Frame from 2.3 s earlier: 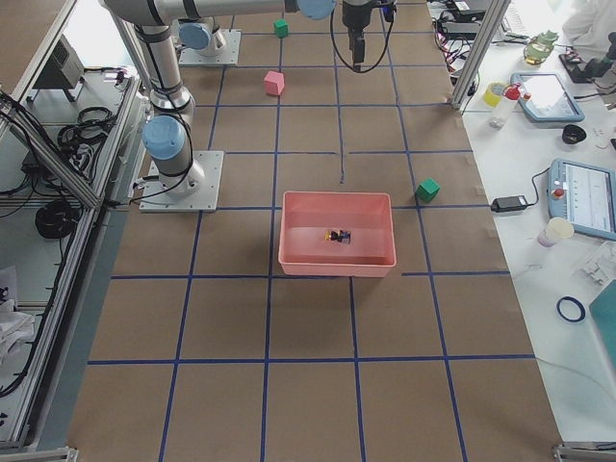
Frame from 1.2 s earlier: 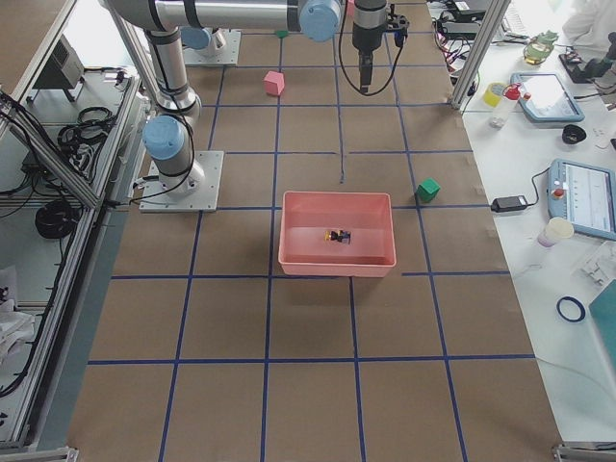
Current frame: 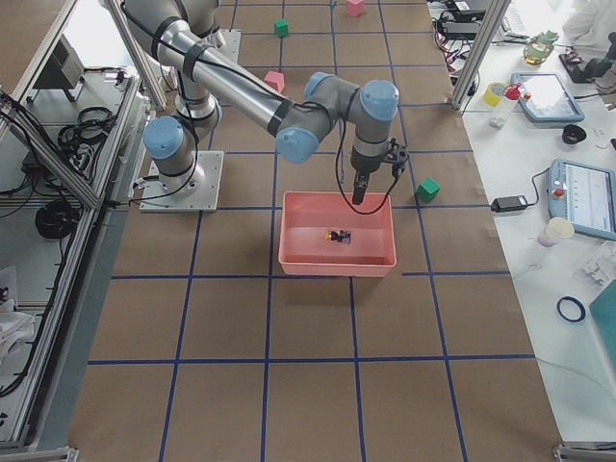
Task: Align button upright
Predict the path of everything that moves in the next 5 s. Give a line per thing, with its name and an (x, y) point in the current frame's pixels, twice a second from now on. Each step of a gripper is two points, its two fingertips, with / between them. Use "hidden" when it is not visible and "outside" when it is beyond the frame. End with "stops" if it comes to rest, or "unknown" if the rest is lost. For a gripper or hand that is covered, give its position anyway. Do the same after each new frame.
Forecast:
yellow-capped push button: (338, 236) (338, 236) (338, 236) (338, 236) (338, 236) (338, 236) (338, 236) (338, 235) (339, 234) (345, 227) (353, 217)
robot's right gripper: (362, 179)/(357, 203) (349, 202)/(346, 227) (351, 213)/(349, 238) (351, 216)/(350, 241) (349, 219)/(348, 244) (343, 220)/(341, 245) (342, 221)/(340, 245) (340, 220)/(339, 244) (339, 227)/(339, 240) (342, 228)/(342, 237) (352, 214)/(353, 222)

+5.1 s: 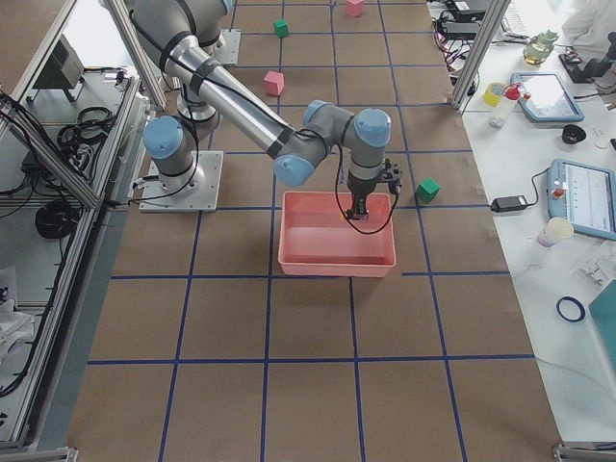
yellow-capped push button: (354, 216) (363, 180) (365, 140) (361, 109) (354, 97) (347, 96) (341, 96) stops
robot's right gripper: (356, 210)/(356, 219) (367, 177)/(369, 185) (369, 134)/(370, 141) (361, 101)/(362, 107) (351, 91)/(351, 98) (342, 90)/(343, 96) (340, 93)/(341, 99) (338, 94)/(339, 100) (338, 88)/(339, 100) (342, 72)/(345, 88) (343, 62)/(342, 81)

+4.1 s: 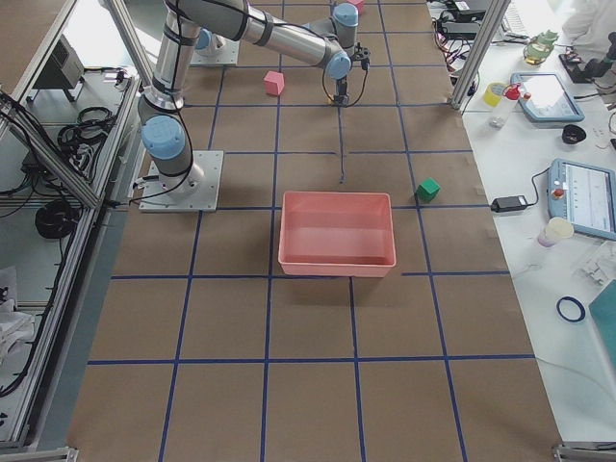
yellow-capped push button: (339, 99) (339, 99) (339, 99) (339, 99) (339, 99) (339, 99) (339, 99) (339, 99) (342, 97) (351, 90) (354, 85)
robot's left gripper: outside outside outside (340, 24)/(342, 36) (341, 55)/(343, 69) (337, 76)/(338, 89) (334, 84)/(334, 97) (331, 91)/(330, 103) (333, 97)/(332, 103) (340, 91)/(340, 97) (349, 77)/(350, 83)
robot's right gripper: (338, 84)/(340, 99) (344, 69)/(346, 86) (342, 60)/(340, 79) (342, 61)/(339, 80) (344, 59)/(340, 79) (343, 59)/(340, 79) (341, 62)/(339, 81) stops

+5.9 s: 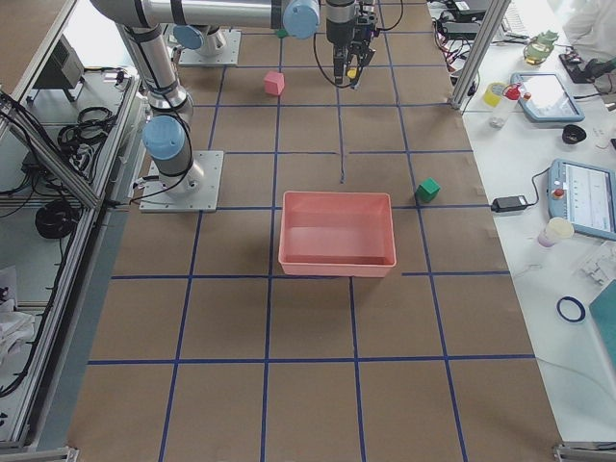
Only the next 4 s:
yellow-capped push button: (352, 78) (350, 85) (347, 92) (343, 97) stops
robot's left gripper: (347, 75)/(356, 77) (348, 89)/(358, 91) (344, 90)/(354, 93) (338, 92)/(348, 95) (334, 86)/(352, 92) (340, 62)/(361, 66) (337, 18)/(355, 21) outside/(334, 6) outside

